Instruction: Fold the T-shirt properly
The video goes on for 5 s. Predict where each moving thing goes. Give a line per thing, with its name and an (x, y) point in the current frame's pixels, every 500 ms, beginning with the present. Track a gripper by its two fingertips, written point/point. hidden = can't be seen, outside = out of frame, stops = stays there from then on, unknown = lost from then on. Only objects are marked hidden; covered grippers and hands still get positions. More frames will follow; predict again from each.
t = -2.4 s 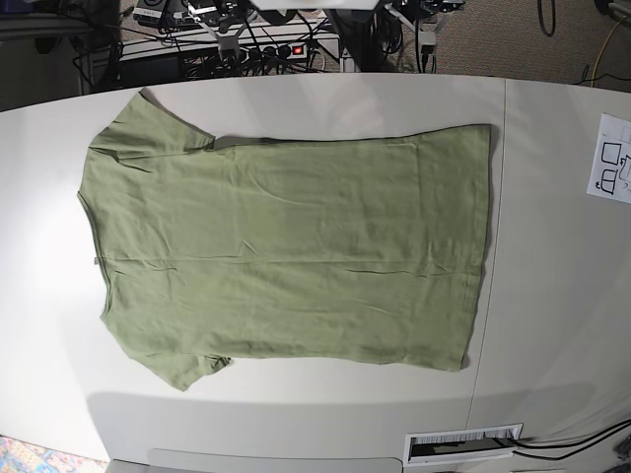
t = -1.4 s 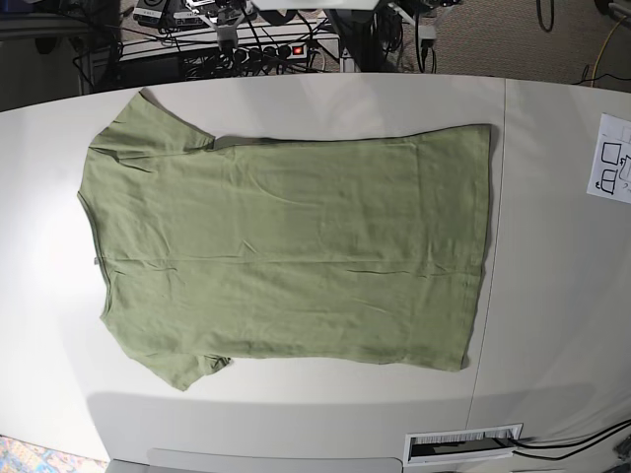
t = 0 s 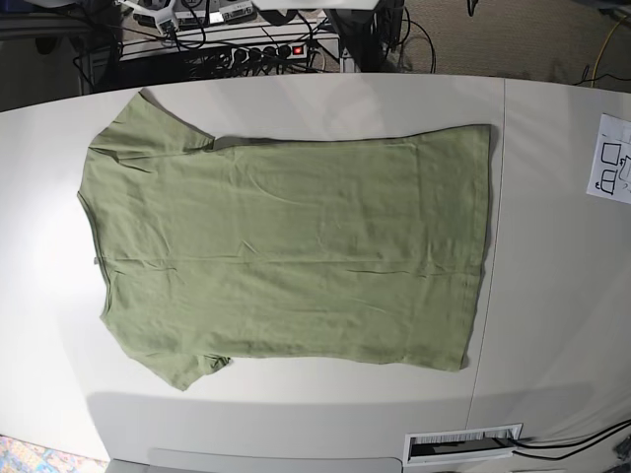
olive green T-shirt: (276, 246) (276, 246) (276, 246) (276, 246) (276, 246) (276, 246) (276, 247) (279, 243) (281, 238) stops
robot's left gripper: outside outside outside (472, 53)/(471, 52) (478, 113)/(476, 112) (458, 126)/(450, 114) (474, 148)/(465, 134) (471, 146)/(470, 144) (469, 134)/(468, 132) stops
robot's right gripper: outside (146, 6)/(146, 6) (125, 43)/(124, 44) (114, 69)/(114, 69) (106, 78)/(106, 79) (99, 87)/(91, 95) (98, 89)/(90, 97) (86, 102)/(78, 111) (110, 99)/(97, 117) (129, 88)/(117, 107) (121, 111)/(120, 113)

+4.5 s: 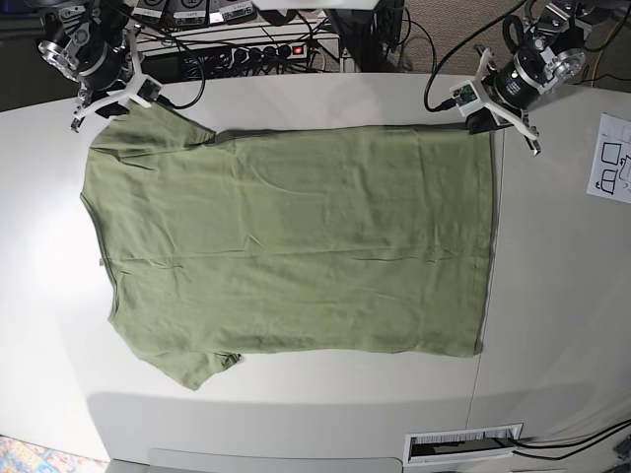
olive green T-shirt: (281, 238) (285, 235) (296, 215) (306, 198) (306, 211) (306, 221) (305, 227) (303, 232) stops
robot's left gripper: (469, 135)/(468, 133) (469, 134)/(468, 132) (478, 102)/(477, 100) (506, 89)/(506, 87) (502, 147)/(501, 145) (504, 183)/(503, 181) (500, 195)/(499, 194) (493, 199)/(491, 198) (493, 204)/(486, 199) (497, 208)/(483, 196) (451, 191)/(450, 190)
robot's right gripper: (130, 88)/(118, 107) (120, 111)/(119, 112) (130, 84)/(130, 85) (111, 78)/(110, 80) (115, 123)/(114, 125) (114, 153)/(112, 154) (107, 188)/(105, 189) (104, 202)/(103, 203) (112, 226)/(110, 227) (110, 224)/(107, 226) (108, 217)/(108, 217)

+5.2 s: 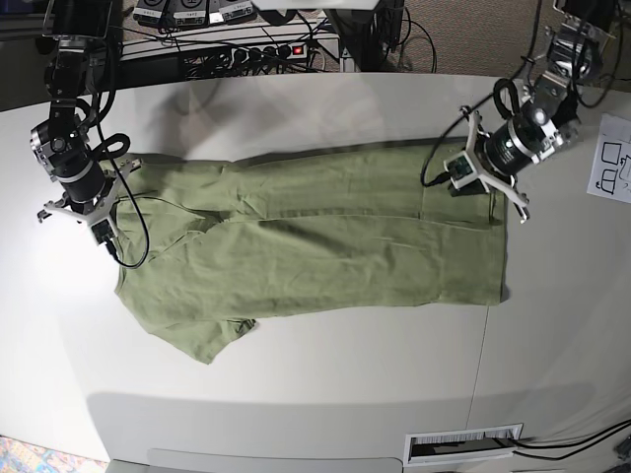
olive green T-shirt: (303, 235) (303, 235) (303, 216) (304, 192) (307, 188) (307, 188) (307, 188) (307, 188) (307, 189) (307, 191) (317, 193)
robot's left gripper: (453, 199)/(452, 198) (463, 186)/(463, 185) (473, 146)/(473, 145) (485, 131)/(484, 130) (490, 219)/(487, 214) (521, 286)/(508, 274) (509, 284)/(495, 274) (514, 280)/(500, 271) (493, 266)/(491, 265) (494, 287)/(492, 286) (496, 285)/(494, 284)
robot's right gripper: (107, 215)/(107, 215) (111, 200)/(110, 200) (106, 166)/(105, 166) (95, 160)/(94, 160) (95, 193)/(94, 193) (113, 212)/(100, 218) (113, 210)/(100, 217) (113, 210)/(100, 217) (113, 212)/(100, 218) (102, 242)/(89, 247) (132, 275)/(116, 282)

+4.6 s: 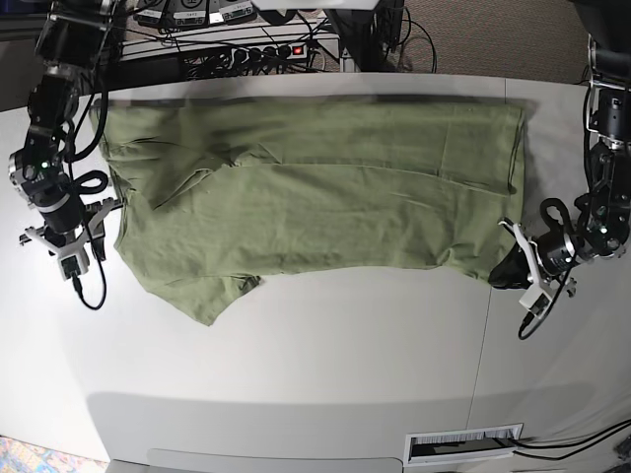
olive green T-shirt: (307, 191) (320, 194) (329, 195) (330, 195) (329, 195) (327, 194) (325, 189) (323, 180) (314, 170) (317, 171) (319, 172)
robot's left gripper: (492, 288)/(491, 286) (506, 285)/(504, 284) (530, 287)/(528, 286) (530, 287)/(528, 286) (530, 287)/(528, 286) (530, 287)/(528, 286) (538, 286)/(537, 284) (551, 237)/(550, 235) (532, 180)/(531, 178) stops
robot's right gripper: (101, 249)/(88, 253) (133, 274)/(117, 280) (131, 284)/(115, 290) (165, 288)/(150, 294) (164, 270)/(148, 275) (151, 260)/(150, 261) (141, 277)/(140, 277) (147, 264)/(146, 264) (141, 267)/(140, 267) (131, 291)/(130, 292) (149, 287)/(137, 293)

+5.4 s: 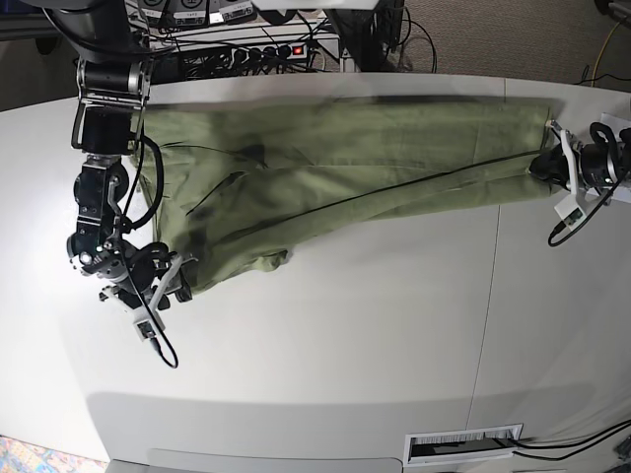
olive green T-shirt: (321, 172) (321, 172) (320, 172) (319, 172) (321, 171) (321, 170) (321, 170) (317, 164) (318, 156) (320, 150) (320, 150)
robot's left gripper: (532, 175)/(531, 174) (524, 174)/(522, 173) (524, 175)/(523, 174) (525, 175)/(523, 174) (524, 176)/(523, 175) (524, 176)/(523, 174) (524, 176)/(523, 174) (527, 171)/(526, 169) (529, 169)/(528, 167) (532, 165)/(531, 163) (545, 202)/(532, 188)
robot's right gripper: (185, 287)/(167, 295) (185, 273)/(170, 279) (178, 268)/(177, 268) (169, 274)/(169, 274) (208, 283)/(187, 294) (206, 272)/(201, 275) (206, 283)/(204, 284) (173, 251)/(172, 252) (167, 237)/(165, 239) (169, 195)/(168, 197) (216, 209)/(204, 218)

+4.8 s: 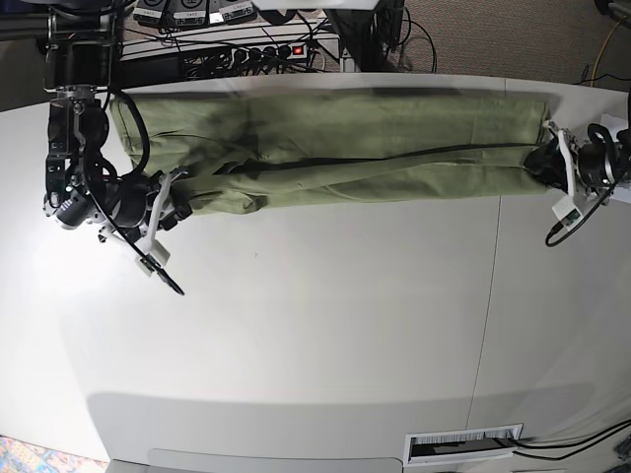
olive green T-shirt: (320, 150) (320, 150) (320, 150) (320, 150) (320, 150) (319, 150) (315, 150) (295, 151) (276, 152) (261, 152) (251, 152)
robot's left gripper: (535, 181)/(524, 168) (565, 207)/(552, 196) (549, 166)/(532, 158) (546, 165)/(529, 157) (535, 166)/(518, 160) (523, 159)/(519, 158) (520, 166)/(517, 164) (470, 178)/(467, 175) (407, 182)/(404, 179) (363, 180)/(360, 178) (312, 154)/(309, 151)
robot's right gripper: (184, 201)/(172, 211) (251, 208)/(238, 217) (276, 176)/(265, 188) (271, 162)/(262, 173) (273, 169)/(264, 181) (268, 162)/(259, 174) (248, 148)/(239, 160) (252, 155)/(243, 166) stops

